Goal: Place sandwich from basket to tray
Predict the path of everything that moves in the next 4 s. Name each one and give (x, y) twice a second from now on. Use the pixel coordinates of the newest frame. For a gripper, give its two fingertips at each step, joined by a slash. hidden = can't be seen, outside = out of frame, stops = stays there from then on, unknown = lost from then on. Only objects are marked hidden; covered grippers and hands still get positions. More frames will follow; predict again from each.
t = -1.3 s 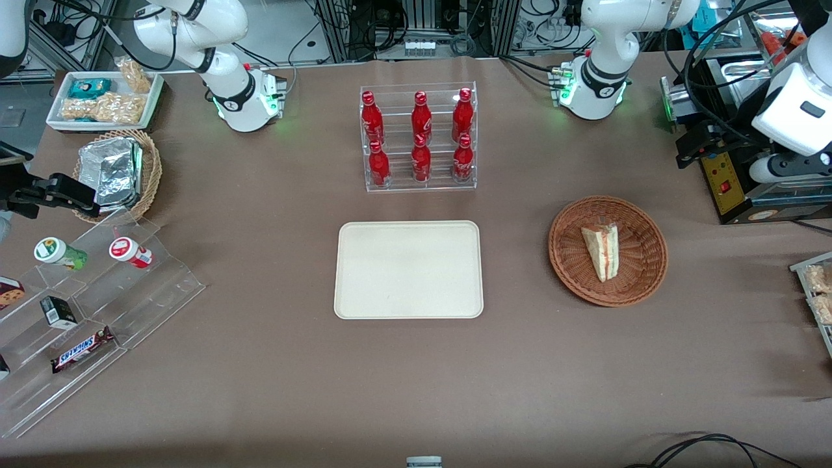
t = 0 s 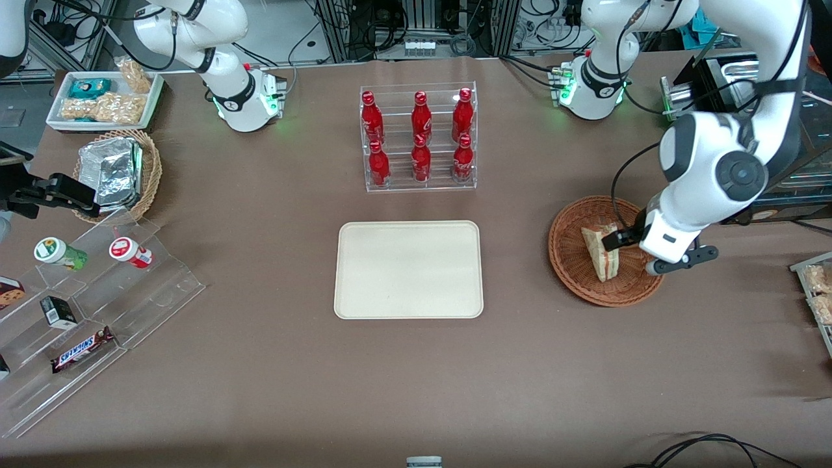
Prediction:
triangular sandwich: (602, 251) (603, 252) (604, 254) (604, 255) (537, 259) (442, 265) (421, 275) stops
right gripper: (605, 242)/(619, 247) (602, 244)/(618, 248) (600, 245)/(618, 250) (596, 247)/(616, 251) (525, 244)/(547, 253) (432, 268)/(453, 268) (410, 276)/(431, 276) (437, 273)/(459, 276) (570, 257)/(590, 261)

